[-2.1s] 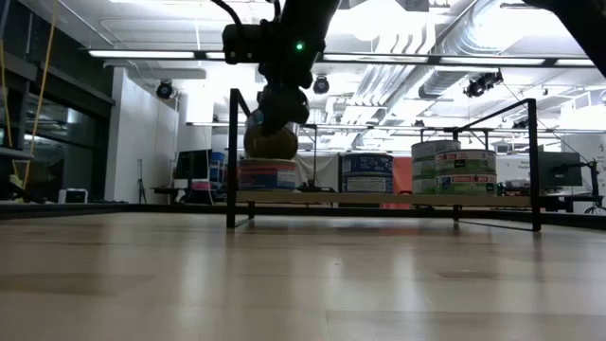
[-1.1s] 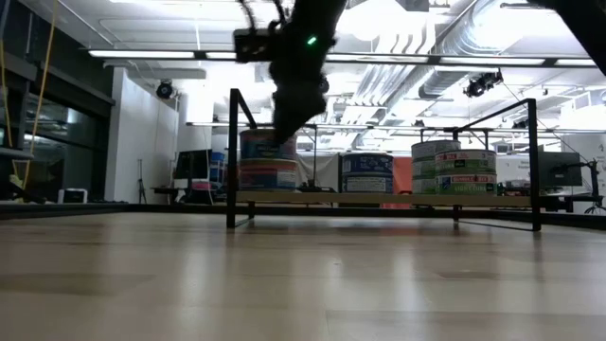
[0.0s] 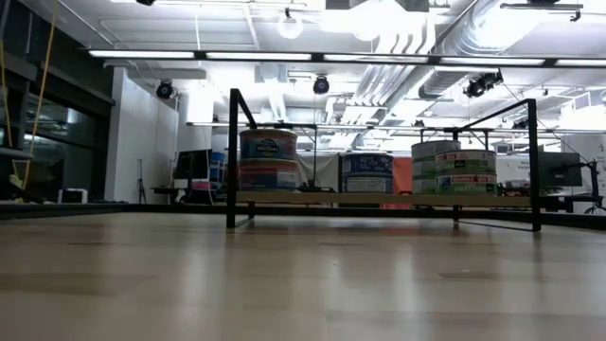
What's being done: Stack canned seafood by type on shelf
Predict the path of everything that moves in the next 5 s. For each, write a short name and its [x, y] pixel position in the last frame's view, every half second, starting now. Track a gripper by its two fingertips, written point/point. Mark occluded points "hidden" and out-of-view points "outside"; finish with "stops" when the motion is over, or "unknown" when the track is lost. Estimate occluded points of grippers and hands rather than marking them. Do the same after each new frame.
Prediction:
blue and pink seafood can: hidden hidden [523, 233] [256, 215] [247, 199] [245, 186] [271, 189] [292, 191] [294, 185] [314, 134] [311, 89]
robot's left gripper: outside outside outside [251, 149]/[251, 149] [214, 192]/[214, 192] [219, 195]/[219, 195] [176, 166]/[176, 166] [146, 56]/[146, 56] [164, 9]/[164, 9] outside outside
robot's right gripper: outside outside [464, 198]/[464, 198] [380, 133]/[380, 133] [301, 218]/[301, 218] [258, 127]/[258, 127] [258, 32]/[258, 32] [333, 79]/[289, 103] [336, 170]/[276, 170] [349, 111]/[323, 110] [309, 69]/[311, 56]

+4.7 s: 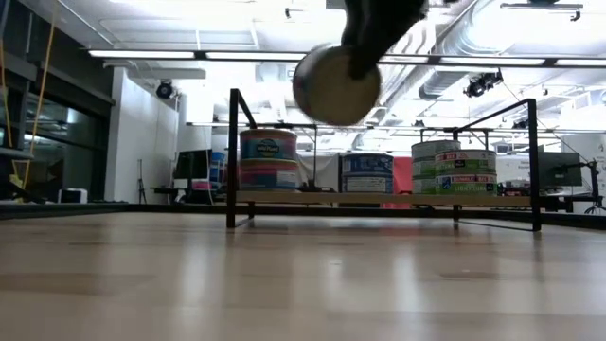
blue and pink seafood can: [336, 85] [294, 92] [284, 111] [278, 124] [276, 127] [274, 129] stops
robot's right gripper: [355, 78]/[344, 73] [301, 86]/[304, 74] [285, 124]/[287, 112] [278, 131]/[281, 111] [280, 130]/[280, 108] [272, 122]/[278, 103] [312, 106]/[315, 93] [430, 113]/[436, 114] [431, 120]/[441, 149] [396, 127]/[410, 153] [405, 112]/[414, 148]

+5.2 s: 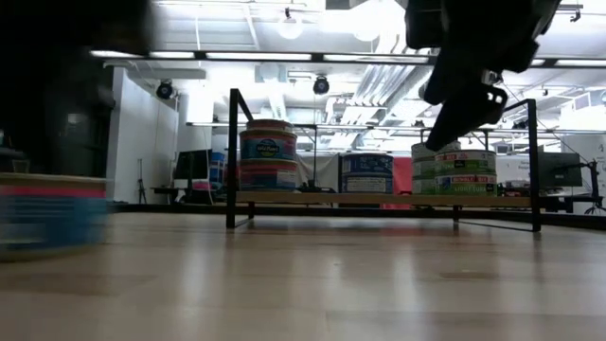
blue and pink seafood can: [40, 216] [151, 217] [218, 217] stops
robot's left gripper: [43, 203]/[43, 203] [250, 60]/[250, 60] [193, 92]/[193, 92] [234, 130]/[234, 130] [240, 136]/[240, 136] [250, 141]/[250, 141] [228, 151]/[228, 151] [227, 149]/[227, 149] [231, 157]/[231, 157] [239, 164]/[239, 164] [217, 167]/[217, 167]
robot's right gripper: [428, 107]/[429, 148] [430, 91]/[430, 140] [394, 70]/[406, 124] [348, 31]/[371, 94] [341, 31]/[365, 91] [337, 35]/[362, 93] stops

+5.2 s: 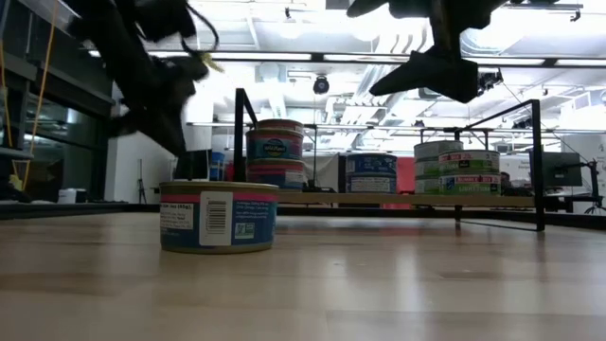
blue and pink seafood can: [218, 217] [218, 217] [220, 217] [227, 218] [231, 218] [225, 199] [221, 189] [254, 223] [253, 223] [249, 223] [217, 212]
robot's left gripper: [184, 155]/[184, 155] [154, 111]/[154, 111] [188, 185]/[188, 185] [183, 179]/[183, 179] [177, 180]/[177, 180] [174, 189]/[174, 189] [177, 191]/[177, 191] [192, 189]/[192, 189] [203, 158]/[203, 158] [214, 167]/[214, 167] [210, 189]/[210, 189]
robot's right gripper: [348, 25]/[370, 93] [352, 133]/[356, 141] [318, 199]/[318, 199] [312, 215]/[312, 215] [298, 213]/[298, 213] [296, 179]/[296, 179] [260, 114]/[260, 114] [259, 124]/[259, 124] [357, 215]/[357, 215] [343, 234]/[343, 234] [308, 218]/[308, 218]

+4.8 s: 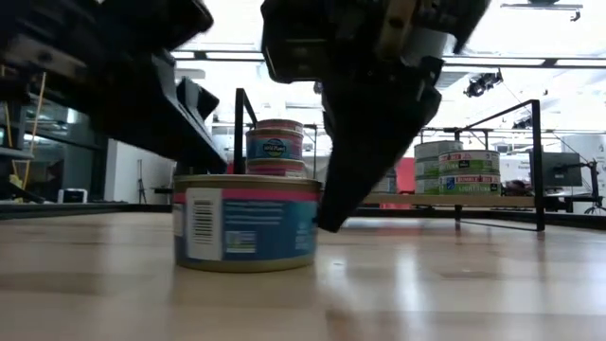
blue and pink seafood can: [246, 223] [174, 196] [138, 186] [137, 186] [146, 187] [156, 187] [165, 188] [167, 189] [160, 184] [267, 104] [295, 99]
robot's left gripper: [222, 166]/[222, 166] [186, 218]/[186, 218] [148, 210]/[148, 210] [91, 84]/[91, 84] [122, 15]/[122, 15] [123, 15]/[123, 15] outside outside outside outside outside
robot's right gripper: [331, 229]/[331, 229] [245, 135]/[245, 135] [245, 102]/[245, 102] [200, 41]/[199, 78] [178, 113]/[180, 131] [209, 133]/[183, 126] [212, 145]/[176, 127] [210, 169]/[175, 147] [198, 156]/[179, 149] [271, 67]/[267, 73] [300, 85]/[299, 72]

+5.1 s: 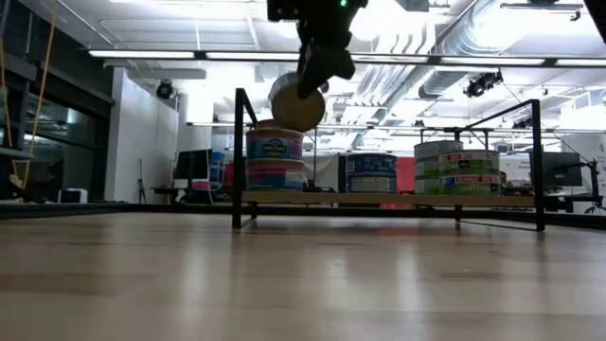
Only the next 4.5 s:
blue and pink seafood can: [296, 102] [291, 104] [285, 105] [279, 107] [279, 106] [277, 109] [276, 116] stops
robot's right gripper: [301, 90]/[299, 77] [287, 99]/[285, 87] [285, 103]/[284, 88] [279, 101]/[279, 85] [273, 100]/[274, 83] [267, 104]/[270, 89] [271, 101]/[274, 82] [306, 50]/[306, 63] [588, 123]/[508, 159] outside/[468, 100]

